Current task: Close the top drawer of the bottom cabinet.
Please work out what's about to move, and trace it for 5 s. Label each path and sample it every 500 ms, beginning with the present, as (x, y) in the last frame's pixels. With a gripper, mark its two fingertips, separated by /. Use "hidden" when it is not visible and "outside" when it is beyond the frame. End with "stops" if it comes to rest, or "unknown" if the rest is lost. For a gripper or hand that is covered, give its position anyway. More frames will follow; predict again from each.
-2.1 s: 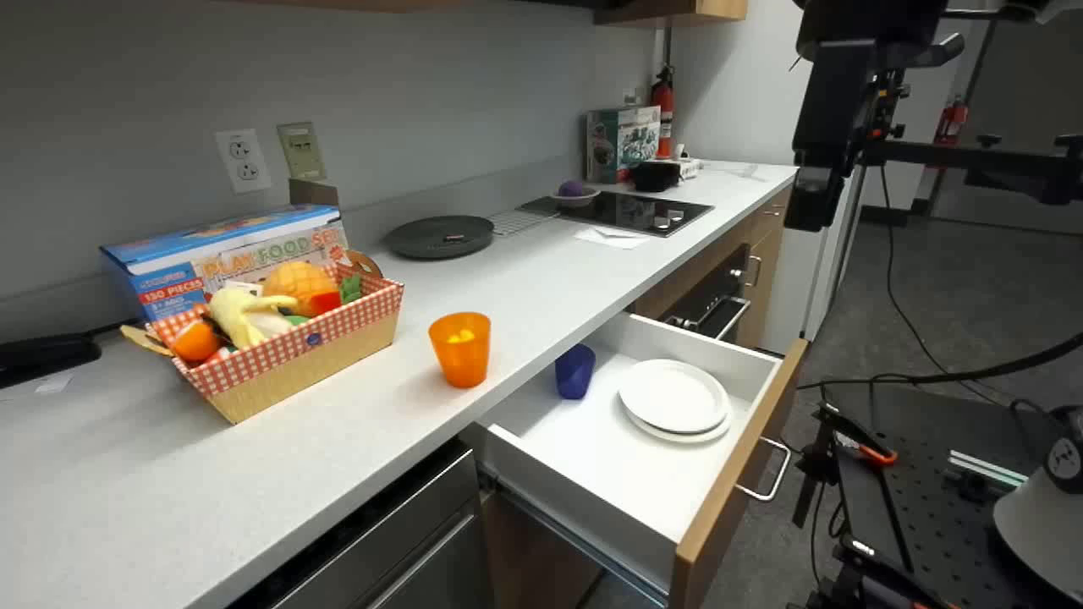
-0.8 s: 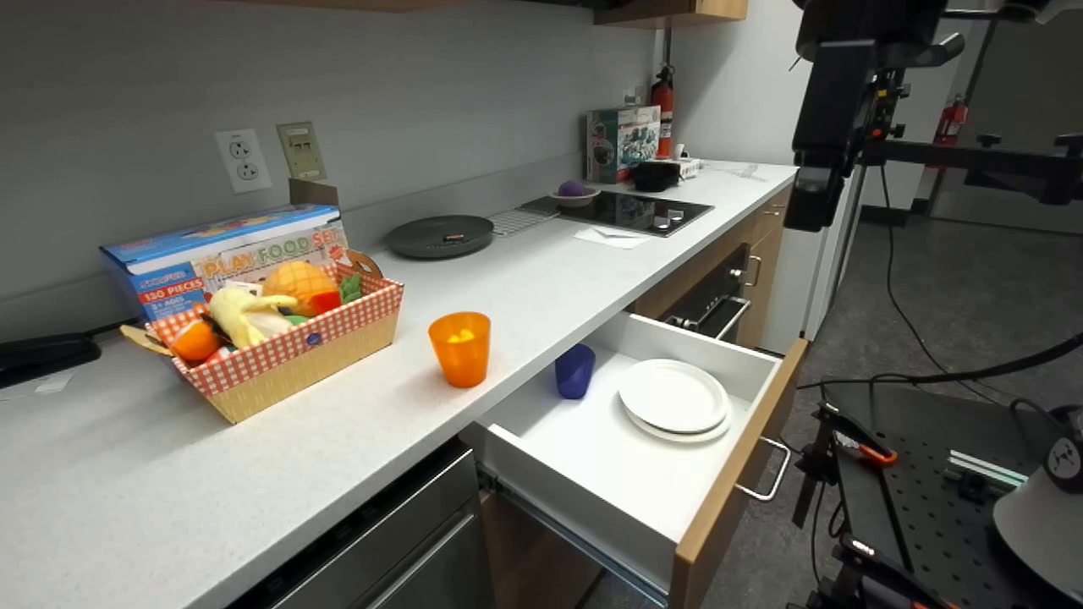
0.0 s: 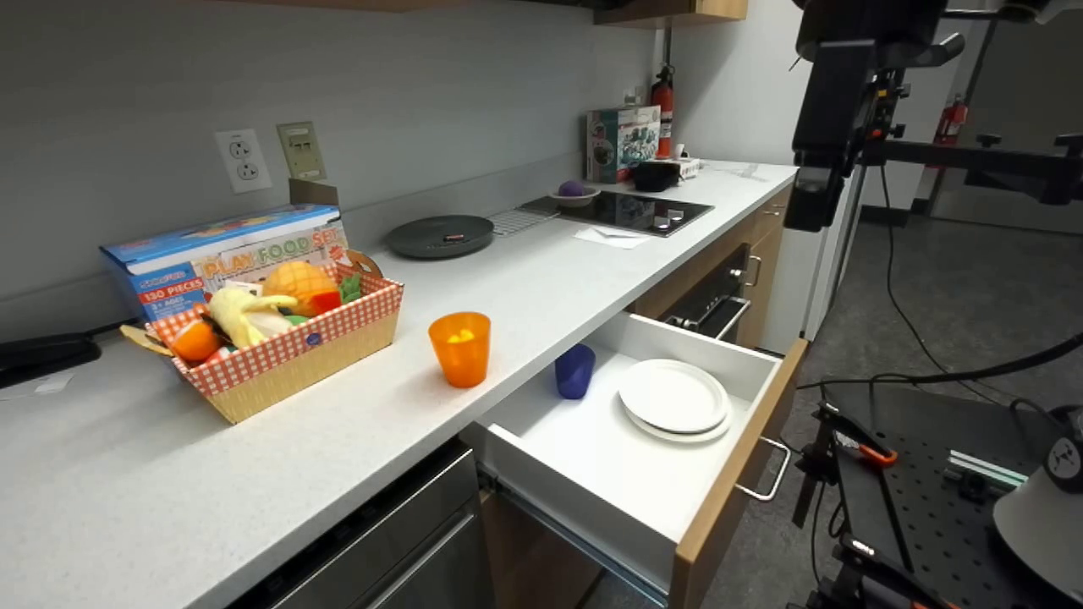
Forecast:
wooden drawer with metal handle: (646, 445) (646, 445) (646, 445) (646, 445) (646, 445) (646, 445) (646, 445) (646, 445) (644, 443) (625, 438) (609, 432)
stack of white plates: (674, 399) (674, 399) (674, 399) (674, 399) (674, 399) (674, 399) (674, 399) (674, 399) (671, 398) (649, 389) (626, 379)
gripper: (814, 221)/(800, 227) (814, 221)/(800, 227) (798, 227)/(783, 248) (782, 280)/(772, 316) (779, 332)/(773, 373) (779, 340)/(774, 382) (785, 360)/(777, 401) (789, 395)/(782, 436) (785, 419)/(777, 460) (753, 418)/(739, 456) (707, 408)/(688, 443)

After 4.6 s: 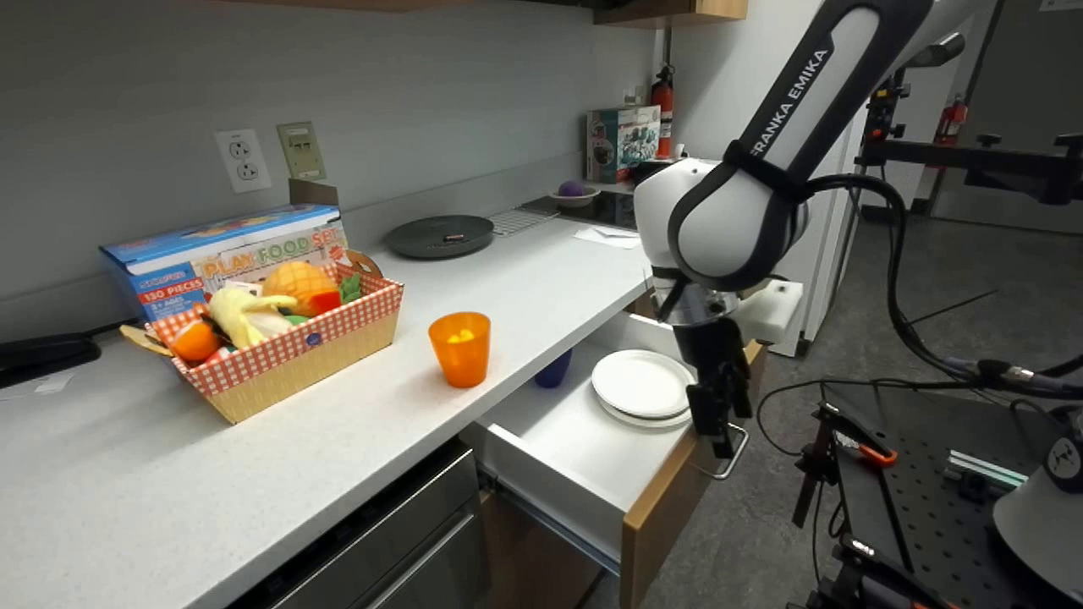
wooden drawer with metal handle: (621, 436) (606, 431) (591, 425) (585, 423) (584, 422) (582, 421) (576, 413) (568, 402) (563, 396) stops
stack of white plates: (645, 387) (621, 378) (597, 368) (586, 363) (584, 363) (582, 362) hidden hidden hidden hidden hidden
gripper: (744, 416)/(727, 453) (697, 406)/(678, 441) (651, 396)/(634, 434) (638, 396)/(620, 435) (638, 396)/(620, 435) (647, 384)/(617, 416) (643, 373)/(610, 404) (613, 367)/(579, 395) (584, 359)/(549, 385) stops

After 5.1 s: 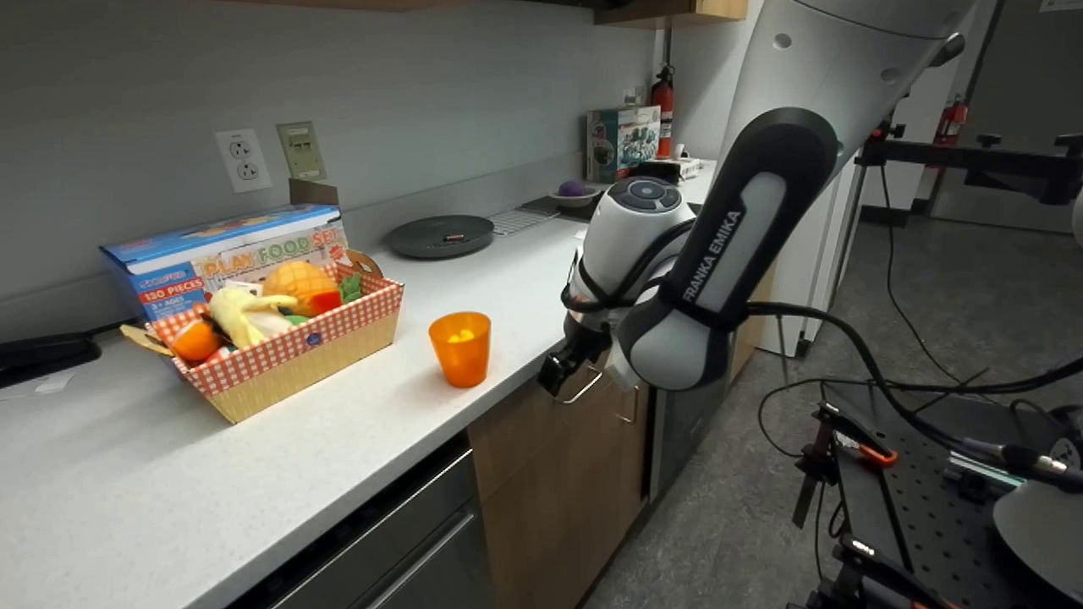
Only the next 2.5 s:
gripper: (588, 359)/(552, 390) (589, 349)/(550, 382) (589, 336)/(547, 368) (601, 334)/(557, 364) stops

